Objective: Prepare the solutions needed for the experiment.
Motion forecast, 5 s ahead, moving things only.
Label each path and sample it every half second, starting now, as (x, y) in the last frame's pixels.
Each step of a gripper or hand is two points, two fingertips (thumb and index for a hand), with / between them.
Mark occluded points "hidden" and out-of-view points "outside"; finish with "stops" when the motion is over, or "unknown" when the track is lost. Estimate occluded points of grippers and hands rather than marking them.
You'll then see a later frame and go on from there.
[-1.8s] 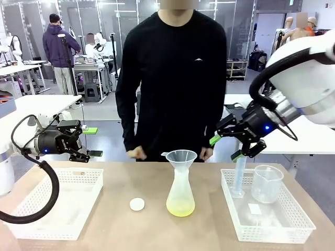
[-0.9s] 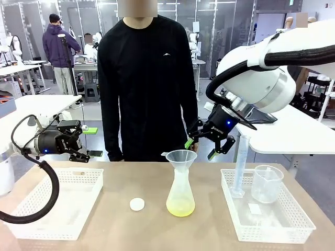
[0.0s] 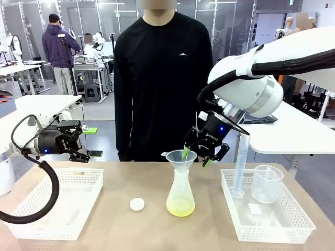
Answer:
clear plastic funnel: (181, 163) (181, 163) (182, 163) (181, 155) (180, 145) (183, 133) (207, 130) (252, 130) (264, 144) (264, 164) (259, 181)
conical flask with yellow liquid: (181, 194) (181, 194) (181, 194) (181, 194) (181, 194) (181, 194) (181, 194) (180, 193) (177, 190) (173, 183) (164, 174)
hand on the right: (202, 160)/(204, 164) outside outside outside (199, 162)/(202, 165) (194, 159)/(197, 163) (184, 153)/(190, 161) (178, 164)/(193, 179) (175, 161)/(185, 175) (172, 154)/(176, 168) (170, 145)/(168, 159)
robot's right gripper: (199, 166)/(185, 159) (193, 166)/(189, 164) (191, 165)/(190, 165) (190, 162)/(190, 162) (189, 145)/(189, 145) (192, 135)/(191, 135) (221, 131)/(220, 130) (278, 131)/(277, 130) (285, 143)/(284, 142) (274, 173)/(273, 172) (268, 186)/(267, 185)

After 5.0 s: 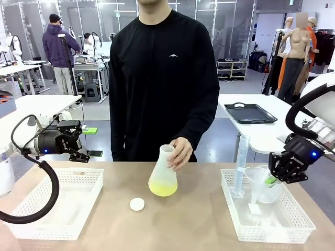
clear plastic funnel: (259, 181) (260, 193) (259, 207) stops
conical flask with yellow liquid: (164, 174) (171, 172) (171, 158) (168, 158) (165, 158) (162, 157) (160, 158) (158, 161) (160, 184) (157, 197) (157, 198)
white screw cap: (137, 204) (137, 204) (137, 204) (145, 180) (152, 157) (160, 133) (157, 134) (157, 138) (158, 159) (157, 173) (156, 174)
hand on the left: outside (131, 153)/(128, 157) (142, 197)/(140, 210) (148, 173)/(146, 183) (154, 149)/(152, 157) (160, 125)/(159, 130) (158, 127)/(155, 135) (157, 133)/(157, 140) (160, 154)/(157, 160) (154, 166)/(152, 171) (127, 161)/(124, 164)
hand on the right: (170, 145)/(168, 159) (170, 143)/(169, 156) (172, 130)/(173, 142) (169, 130)/(170, 143) (167, 130)/(166, 143) (165, 130)/(163, 144) (163, 131)/(161, 144) (164, 134)/(163, 145) (178, 148)/(179, 152) (193, 151)/(193, 155) (190, 156)/(191, 159)
robot's right gripper: (268, 186)/(267, 185) (269, 192)/(262, 186) (273, 192)/(258, 181) (274, 192)/(259, 181) (275, 192)/(260, 181) (255, 179)/(245, 168) (255, 167)/(255, 155) (262, 164)/(268, 148) stops

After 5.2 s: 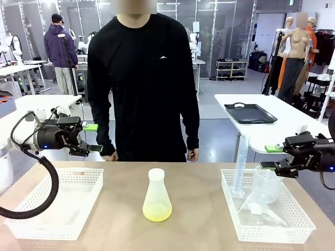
clear plastic funnel: (259, 207) (259, 207) (259, 207) (259, 207) (259, 207) (259, 207) (258, 205) (252, 187) (243, 141) (246, 131) (248, 120)
white perforated basket: (266, 206) (266, 206) (266, 206) (266, 206) (266, 206) (266, 206) (265, 204) (257, 187) (245, 140) (247, 129) (248, 119)
clear graduated cylinder: (240, 167) (240, 167) (240, 167) (240, 167) (240, 167) (240, 167) (240, 166) (236, 152) (231, 118) (234, 110) (236, 103)
clear plastic beaker: (267, 184) (267, 184) (267, 184) (267, 184) (267, 184) (267, 184) (266, 183) (261, 168) (251, 130) (251, 121) (252, 112)
hand on the left: (117, 158)/(113, 162) outside outside outside (189, 144)/(183, 151) (235, 173)/(233, 180) (272, 223)/(275, 233) (262, 199)/(263, 206) (245, 144)/(244, 153) (249, 132)/(247, 140) (253, 120)/(251, 127)
hand on the right: (189, 157)/(191, 161) (186, 153)/(188, 158) (189, 151)/(191, 156) (196, 144)/(197, 148) (201, 140)/(200, 144) (209, 138)/(208, 142) (229, 152)/(228, 158) (232, 152)/(236, 157) (231, 123)/(238, 125) (232, 115)/(239, 117) (234, 106)/(240, 109)
robot's left gripper: (98, 130)/(102, 147) (99, 132)/(95, 140) (100, 133)/(95, 141) (107, 137)/(96, 129) (103, 141)/(94, 128) (104, 140)/(95, 127) (96, 143)/(92, 125) (95, 145)/(91, 127) (116, 158)/(117, 139) (116, 159)/(117, 140) (121, 163)/(127, 144)

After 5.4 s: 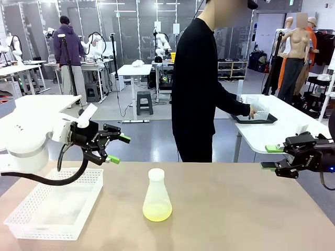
hand on the left: (256, 110)/(253, 117) (256, 111)/(253, 118) (257, 111)/(254, 118) (261, 109)/(260, 115) (262, 108)/(261, 114) (264, 110)/(262, 115) stops
robot's left gripper: (120, 161)/(130, 142) (133, 147)/(143, 128) (145, 151)/(157, 134) (147, 156)/(159, 139) (142, 163)/(156, 147) (134, 171)/(150, 155) (135, 181)/(151, 166) (140, 182)/(154, 169) (144, 188)/(159, 175) (145, 190)/(161, 177) (144, 192)/(160, 179)

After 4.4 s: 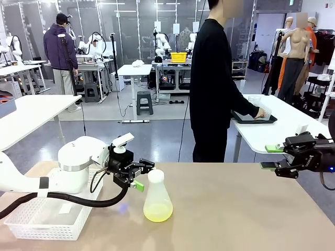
robot's left gripper: (145, 189)/(161, 176) (144, 191)/(160, 178) (145, 194)/(161, 180) (144, 193)/(160, 179) (145, 192)/(160, 179) (149, 190)/(162, 177) (153, 194)/(167, 181) (153, 195)/(166, 182) (153, 197)/(166, 183) (158, 195)/(167, 185) (163, 190)/(165, 187)

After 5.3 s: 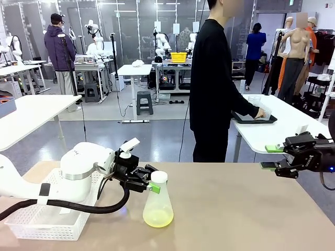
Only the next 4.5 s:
conical flask with yellow liquid: (158, 202) (160, 196) (162, 190) (146, 169) (119, 149) (73, 152) (56, 167) (60, 188) (63, 199) (63, 199)
white screw cap: (159, 177) (160, 171) (161, 165) (141, 144) (109, 123) (61, 128) (45, 143) (50, 165) (55, 177) (56, 176)
robot's left gripper: (161, 190)/(166, 184) (164, 189)/(168, 184) (163, 178)/(170, 170) (146, 154)/(154, 145) (106, 137)/(115, 126) (55, 139)/(62, 127) (47, 160)/(54, 149) (55, 180)/(63, 170) (58, 191)/(66, 180) (51, 194)/(65, 176)

